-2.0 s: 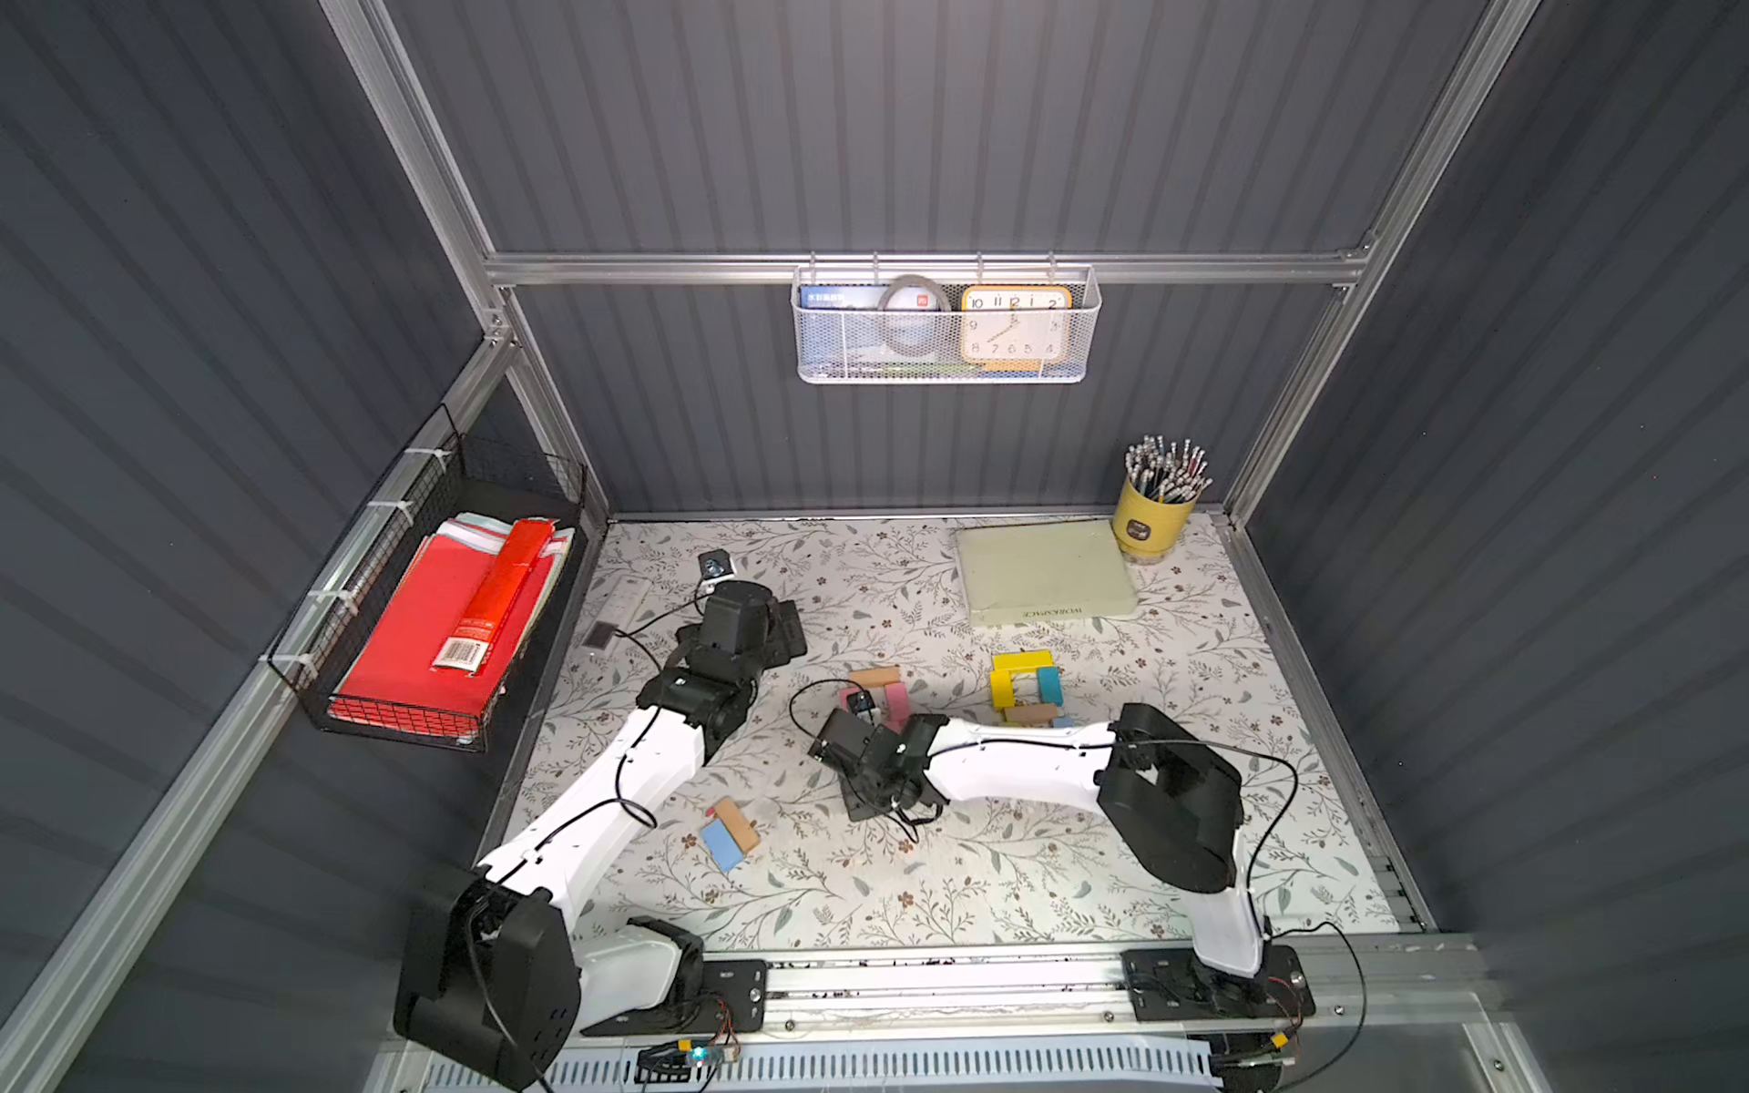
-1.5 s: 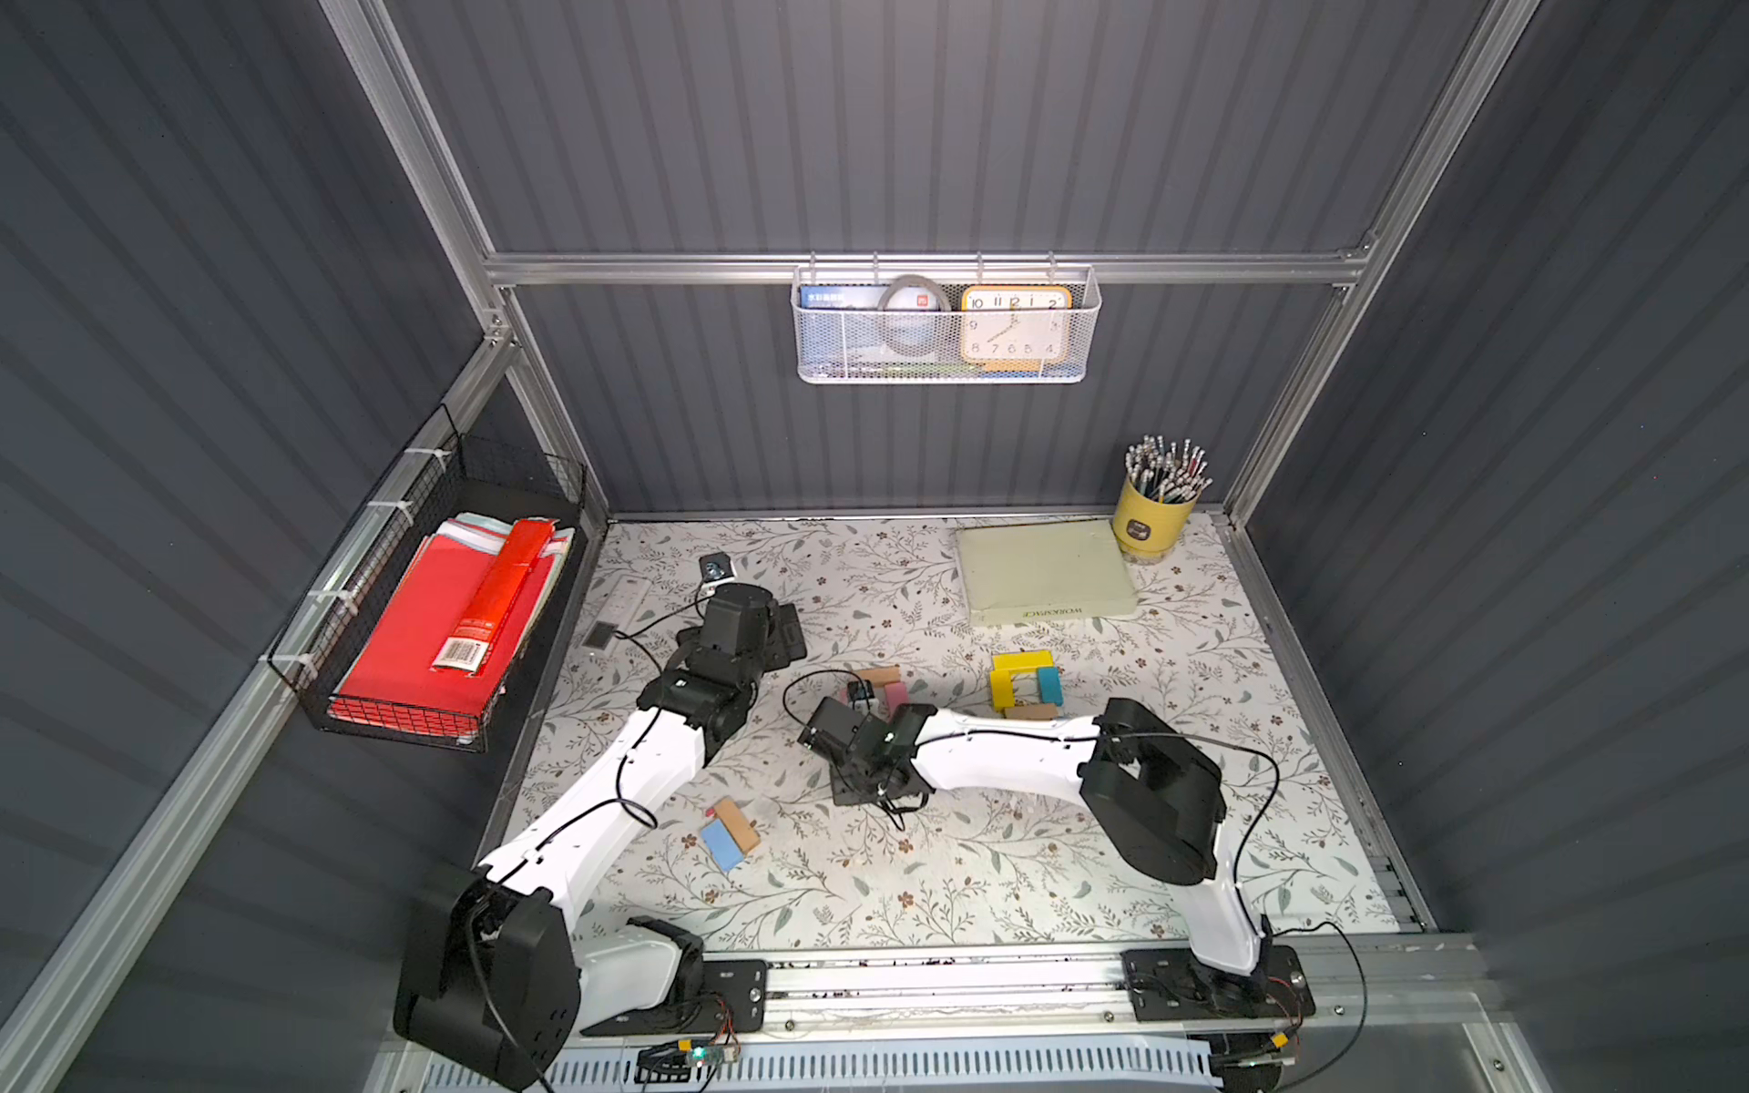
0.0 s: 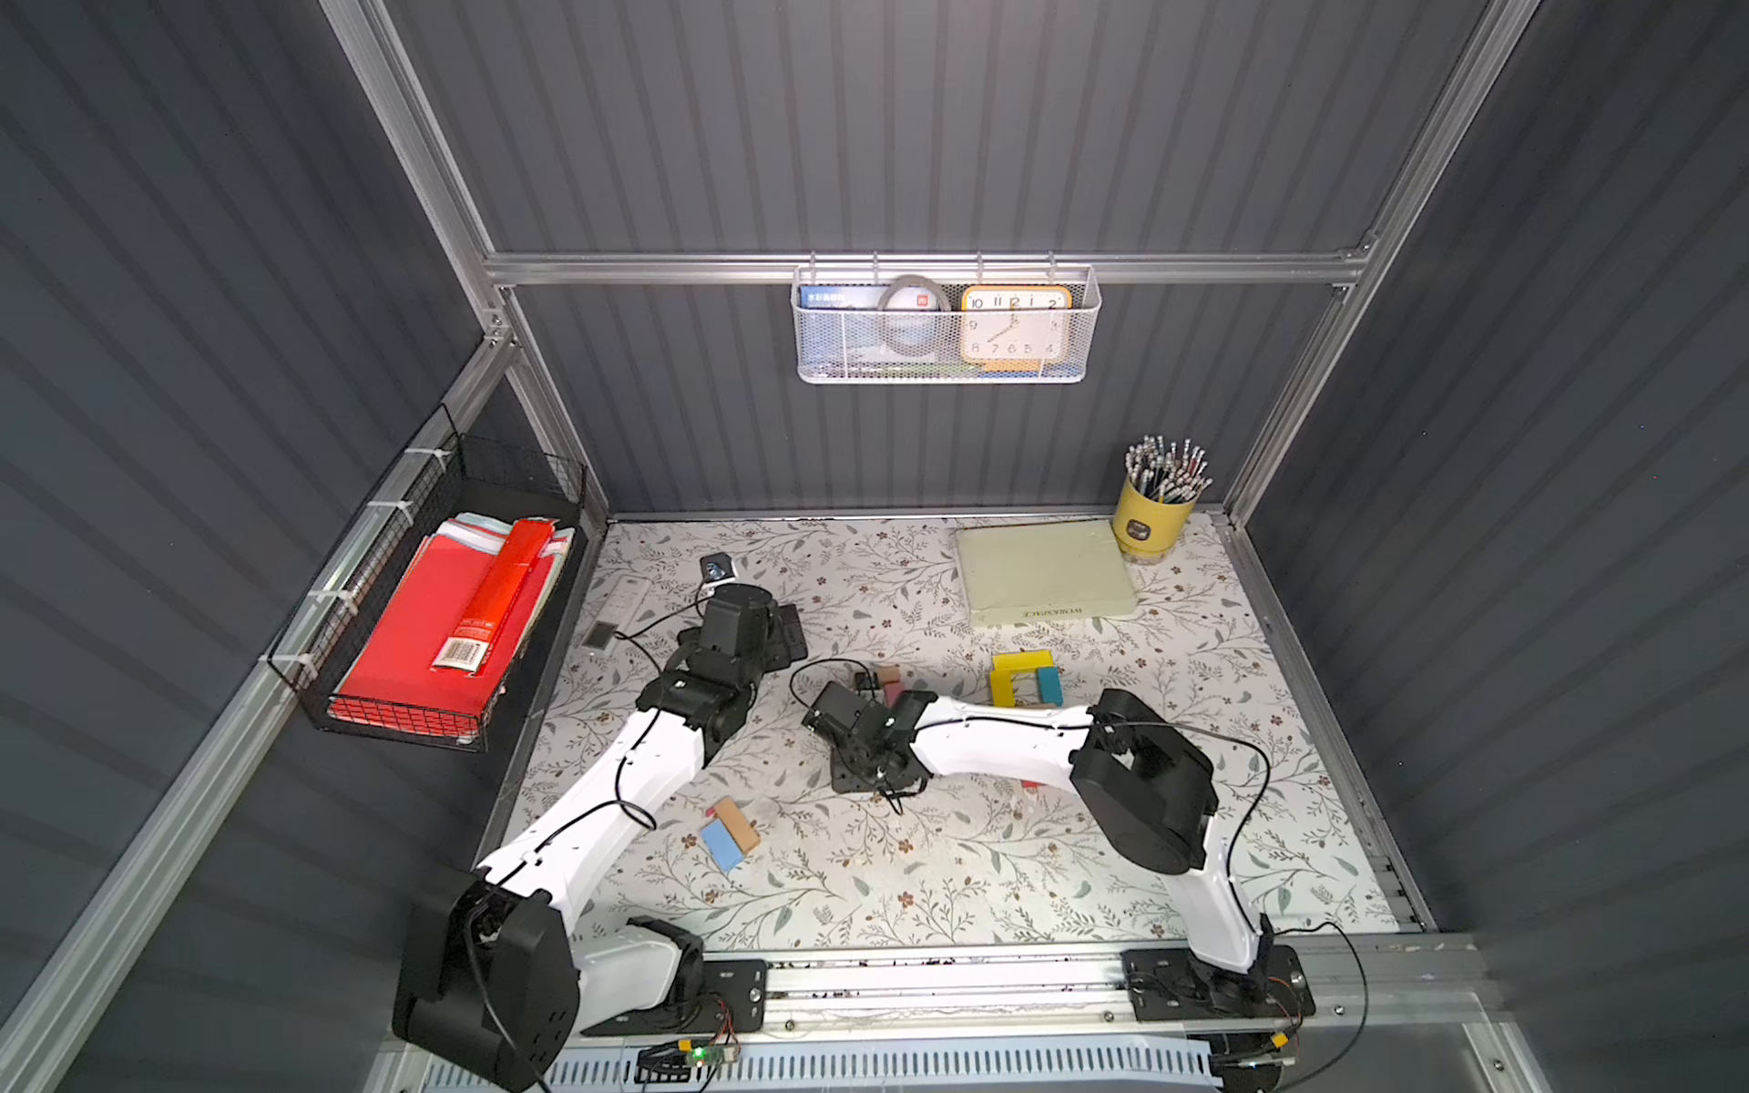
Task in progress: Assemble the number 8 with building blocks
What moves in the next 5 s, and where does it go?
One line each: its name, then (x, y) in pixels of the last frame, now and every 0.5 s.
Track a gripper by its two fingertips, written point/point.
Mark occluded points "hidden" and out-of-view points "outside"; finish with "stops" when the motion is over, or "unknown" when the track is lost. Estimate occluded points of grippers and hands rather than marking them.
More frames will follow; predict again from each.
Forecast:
tan wooden block: (735, 822) (735, 822) (735, 822) (735, 822) (735, 825) (735, 825) (735, 825) (735, 825) (741, 825) (756, 815) (772, 805)
robot's left gripper: (718, 631)/(787, 613) (717, 638)/(784, 616) (733, 722)/(792, 683) (733, 792)/(787, 747) (723, 818)/(774, 771) (713, 814)/(756, 776) (716, 808)/(753, 774) (722, 807)/(752, 780) (729, 802)/(754, 780) (740, 792)/(755, 779) (756, 782)/(769, 771)
robot's right gripper: (843, 773)/(874, 772) (853, 761)/(895, 760) (912, 705)/(955, 700) (909, 707)/(951, 700) (912, 713)/(953, 706) (920, 721)/(960, 715) (923, 722)/(964, 715) (931, 731)/(971, 724) (943, 731)/(983, 725) (943, 733)/(983, 728) (933, 745)/(972, 739)

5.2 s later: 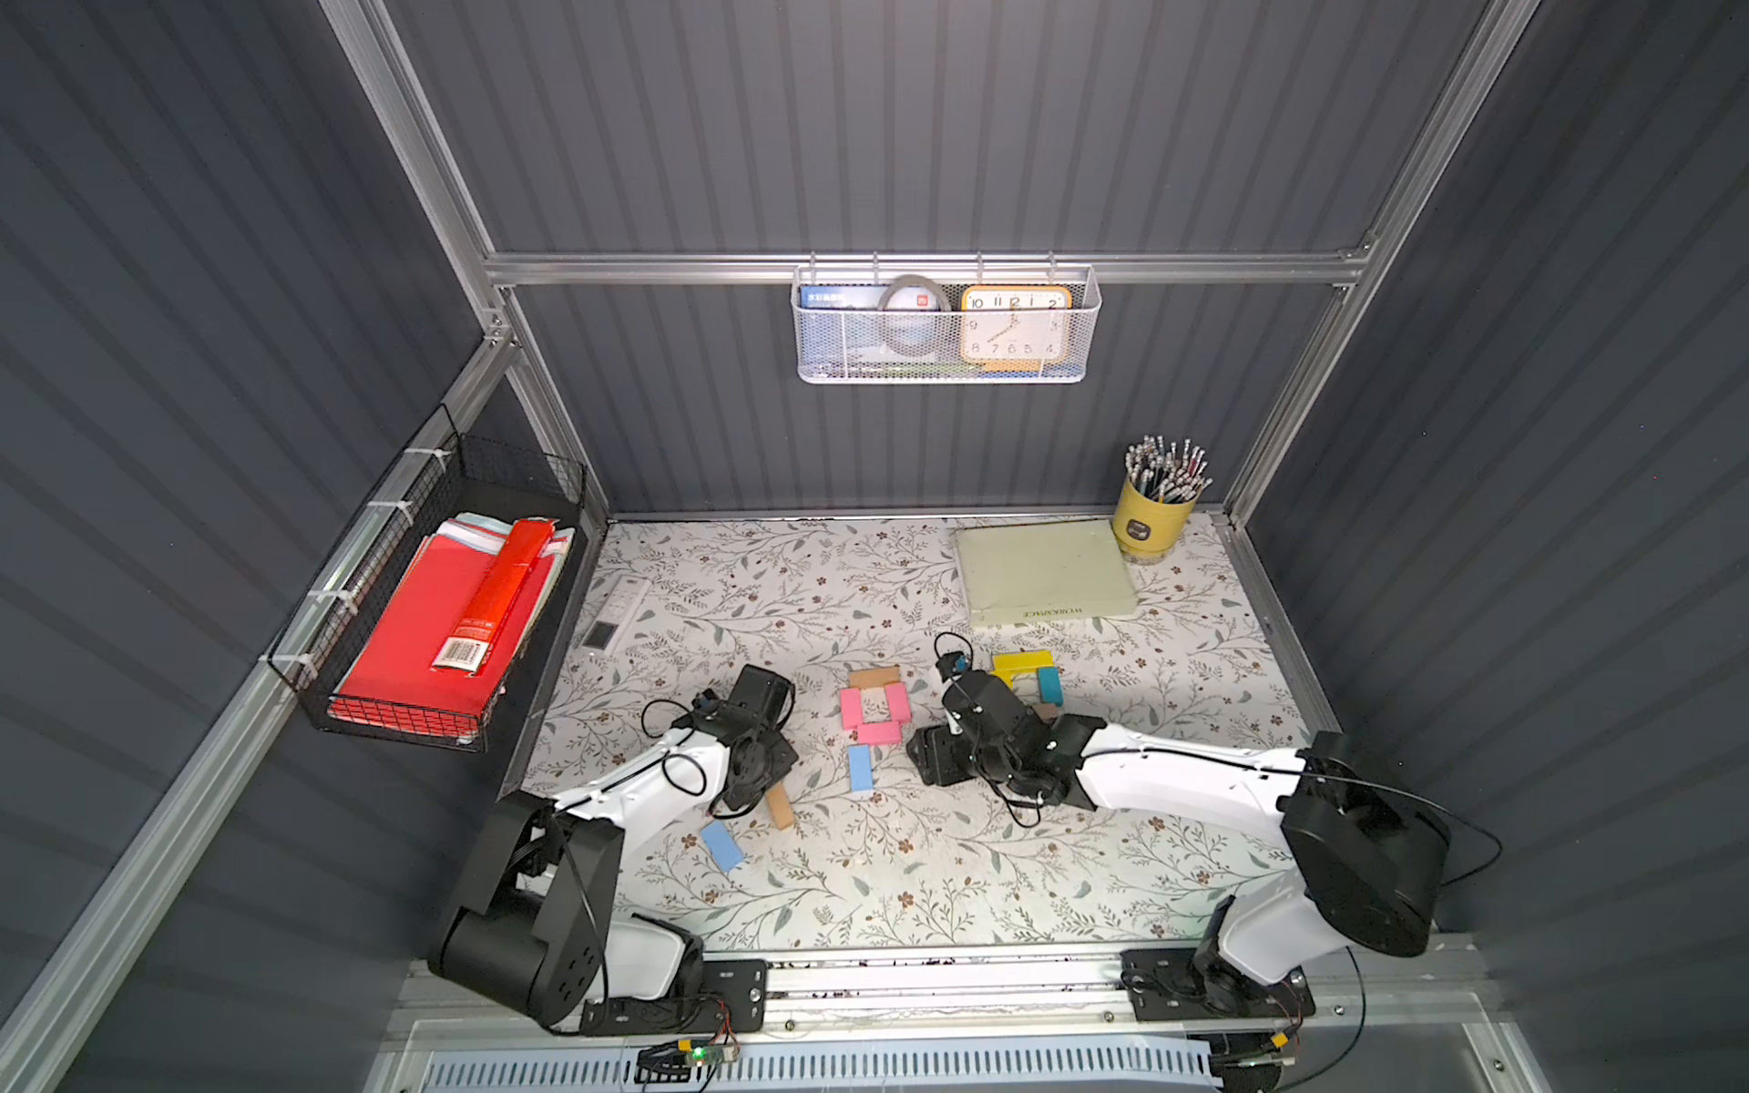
robot's left gripper: (761, 774)/(773, 763) (740, 734)/(783, 695) (649, 677)/(693, 631) stops
robot's right gripper: (908, 750)/(947, 740) (824, 775)/(868, 758) (755, 802)/(801, 779) (767, 804)/(799, 786) (775, 797)/(792, 787) (817, 748)/(835, 740) (914, 751)/(933, 746) (911, 773)/(929, 769) (908, 767)/(926, 764) stops

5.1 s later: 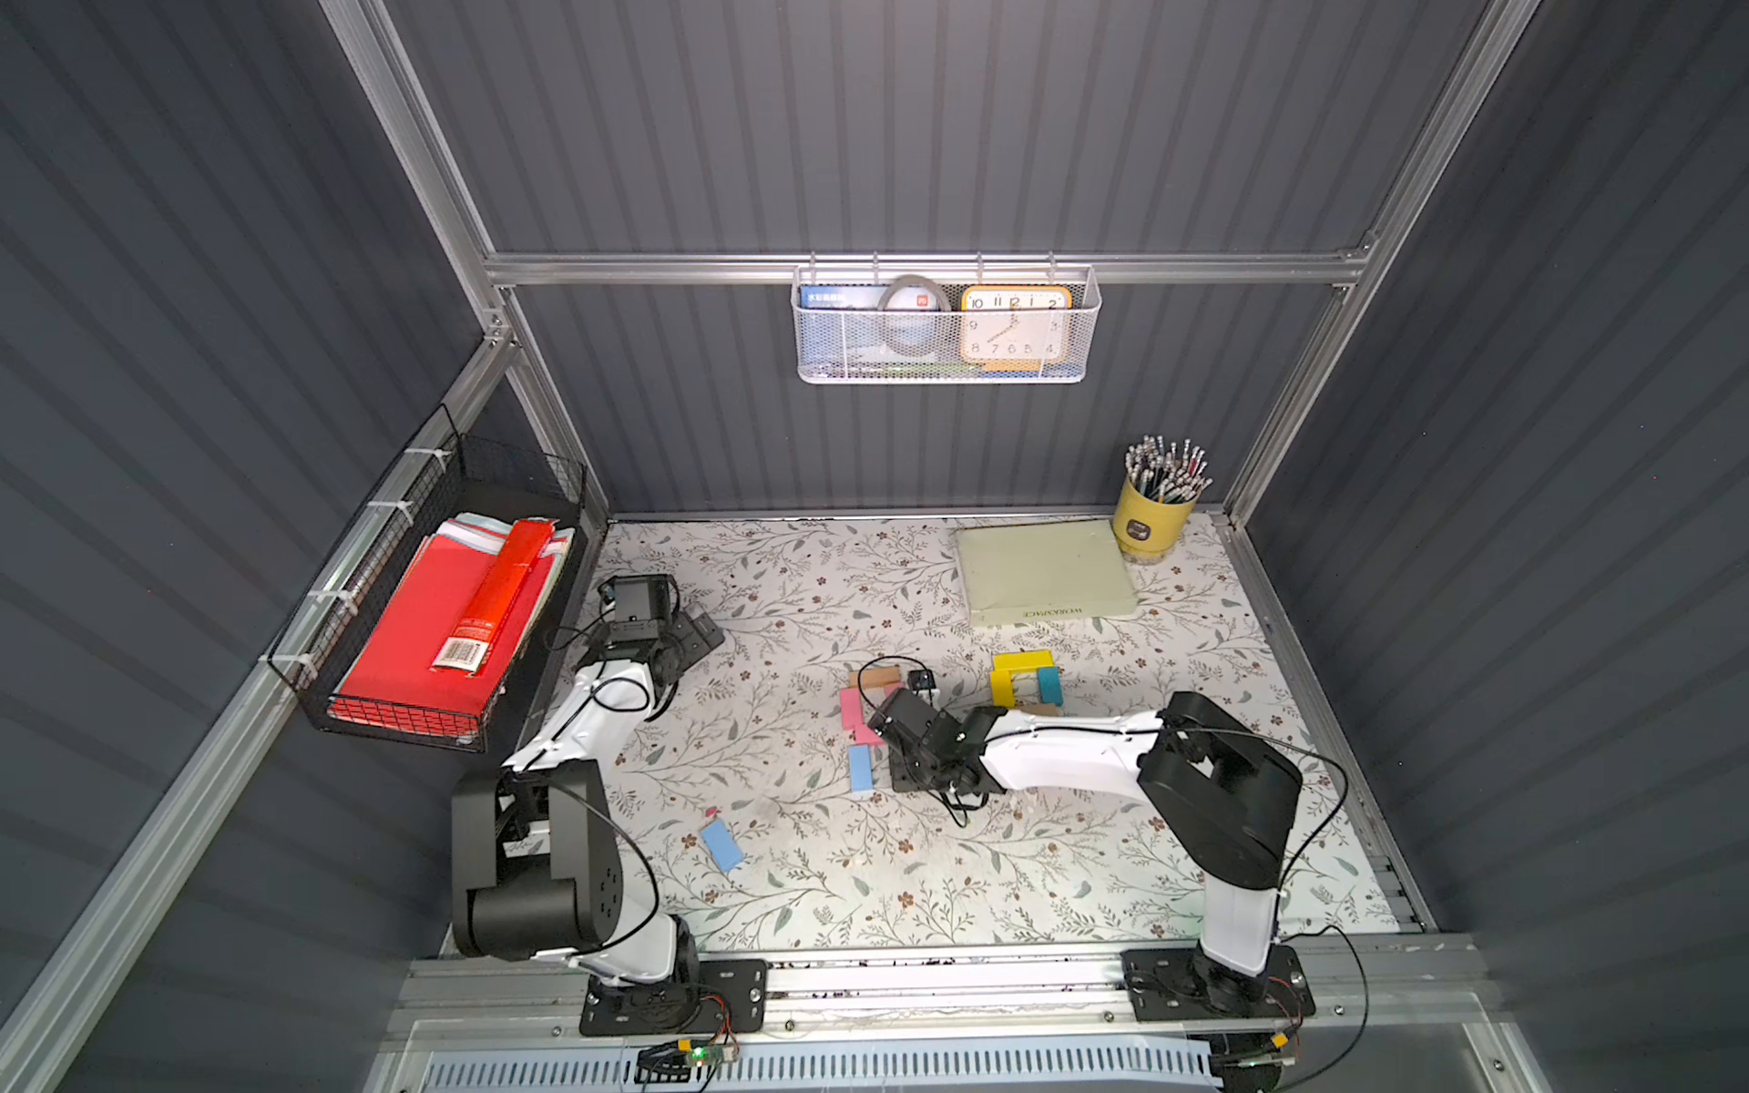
light blue block: (719, 844) (719, 844) (719, 844) (719, 844) (719, 844) hidden hidden hidden hidden (864, 833) hidden
robot's left gripper: (648, 664)/(701, 624) (650, 692)/(702, 648) (698, 764)/(753, 718) (727, 827)/(789, 797) (737, 710)/(799, 673) (679, 620)/(740, 580) (677, 608)/(737, 569) (677, 608)/(738, 570) (683, 608)/(744, 571) (691, 616)/(752, 583) (697, 621)/(756, 589)
robot's right gripper: (898, 762)/(929, 759) (900, 700)/(946, 700) (930, 707)/(975, 708) (917, 725)/(960, 727) (863, 773)/(908, 756) (724, 860)/(767, 816) (704, 882)/(738, 839) (711, 865)/(726, 845) (827, 838)/(837, 814) (909, 835)/(909, 809) (908, 829)/(905, 805)

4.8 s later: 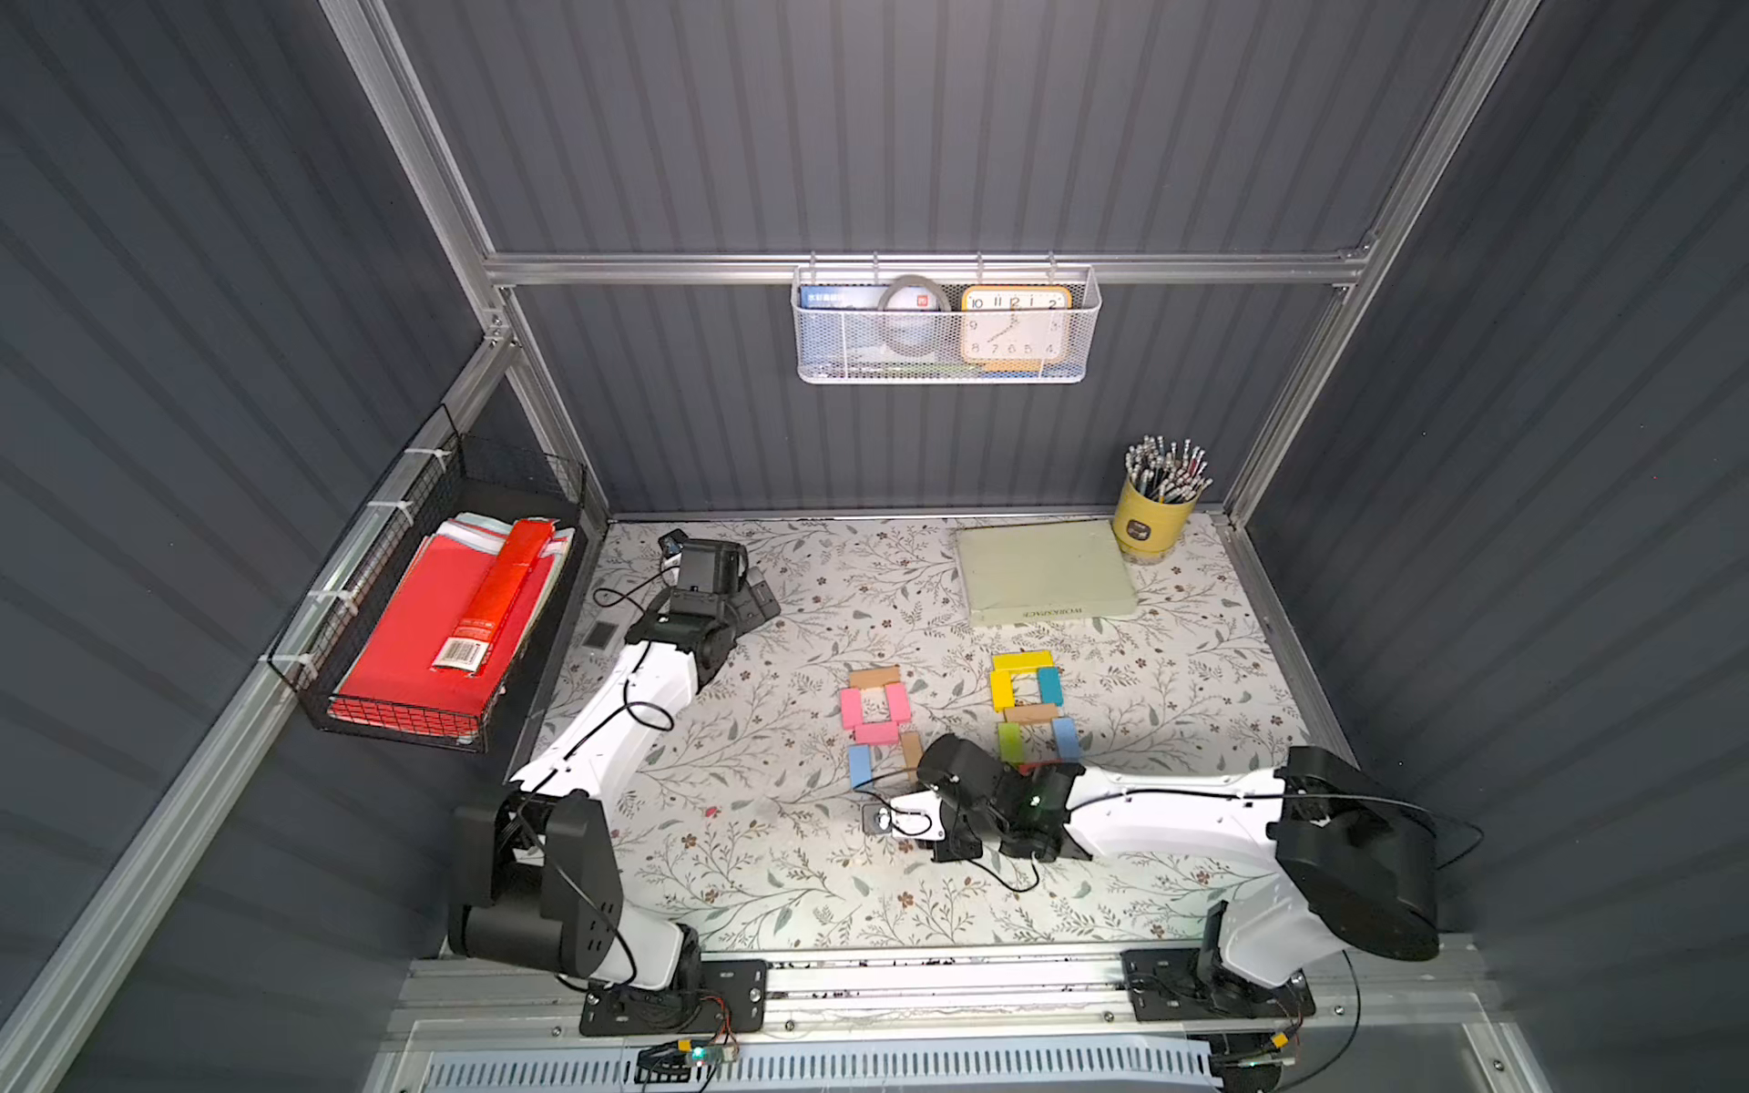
robot's left gripper: (696, 620)/(755, 587) (696, 620)/(756, 589) (693, 619)/(753, 588) (692, 619)/(752, 588) (692, 619)/(752, 588) (692, 619)/(752, 588) (692, 620)/(752, 589) (705, 627)/(765, 599) (720, 638)/(779, 613) (723, 645)/(783, 623) (724, 649)/(784, 627)
robot's right gripper: (911, 826)/(910, 801) (899, 824)/(897, 801) (895, 820)/(892, 783) (896, 818)/(893, 782) (899, 811)/(894, 776) (899, 808)/(894, 773) (907, 761)/(923, 714) (895, 709)/(936, 681) (893, 738)/(936, 733) (873, 722)/(929, 714) (874, 746)/(929, 745)

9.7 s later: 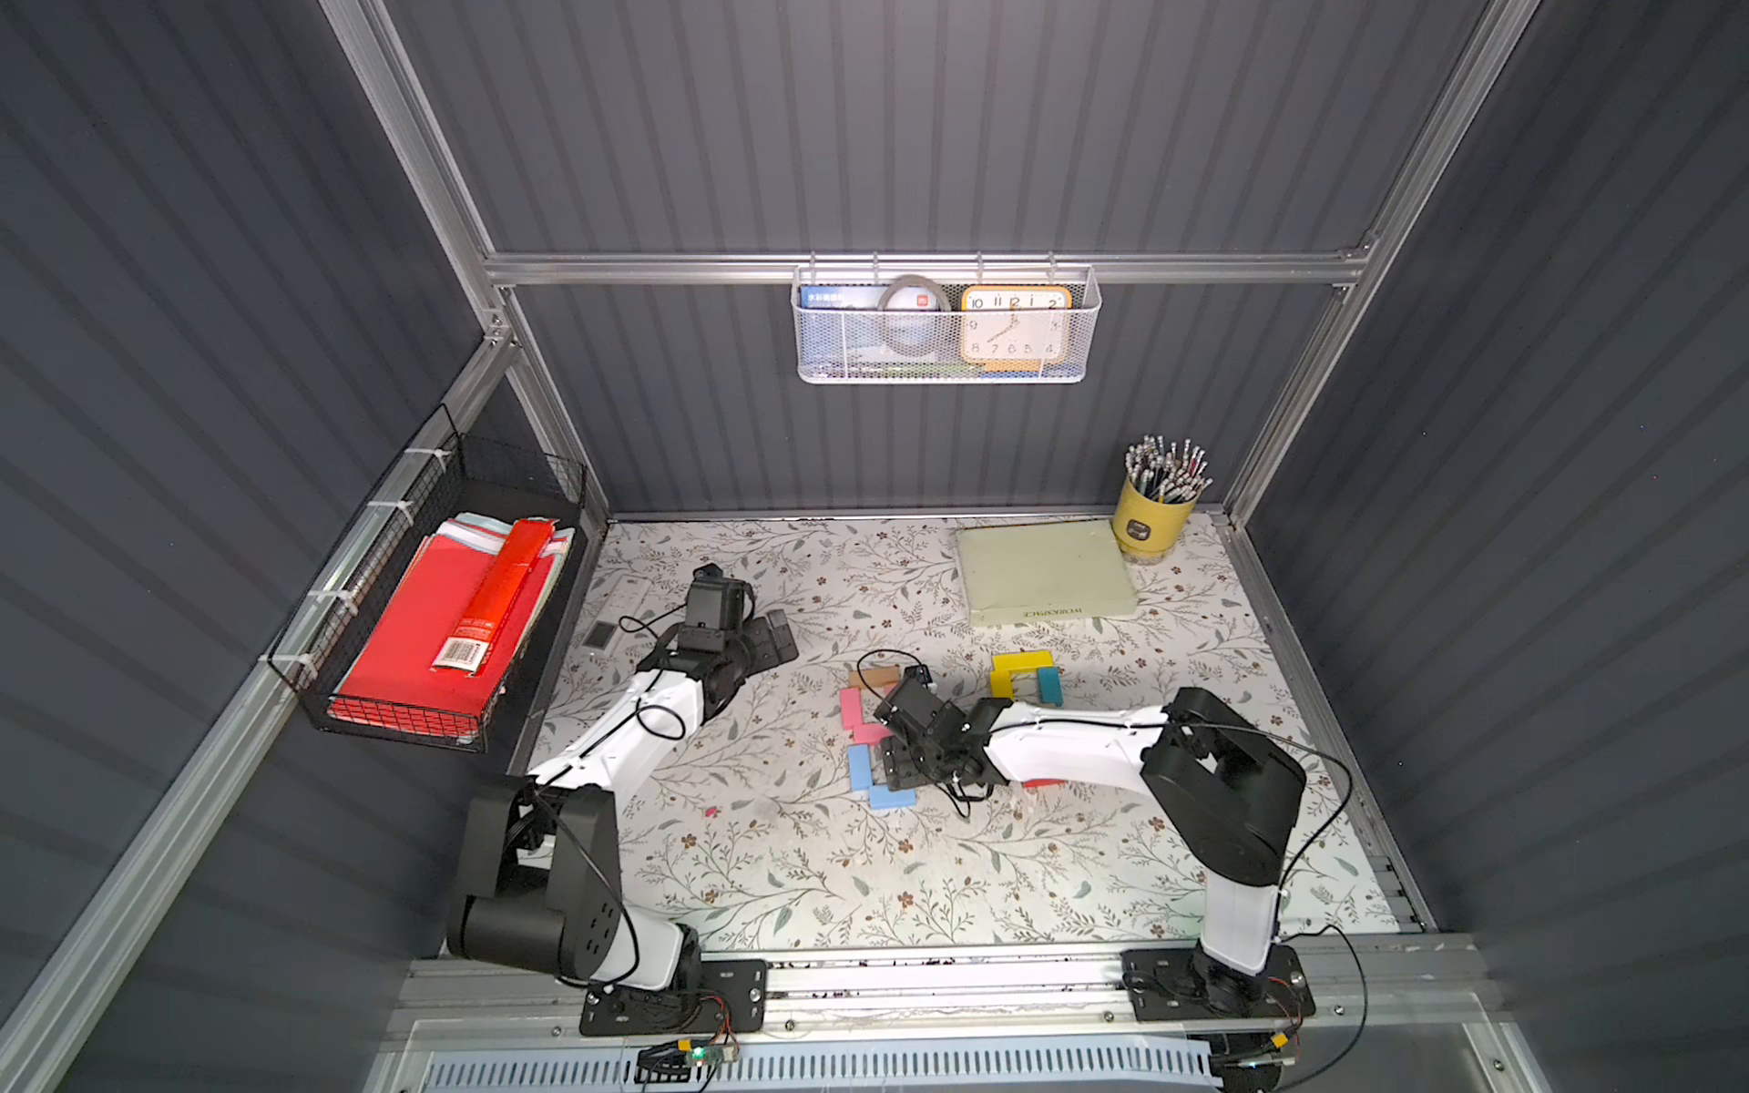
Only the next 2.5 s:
robot's left gripper: (724, 650)/(784, 628) (725, 651)/(784, 629) (723, 648)/(783, 626) (657, 602)/(725, 576) (646, 637)/(714, 614) (638, 642)/(706, 620)
robot's right gripper: (890, 763)/(941, 752) (895, 766)/(945, 753) (886, 727)/(945, 713) (1022, 656)/(1086, 656) (1134, 665)/(1207, 679) (1136, 661)/(1209, 667)

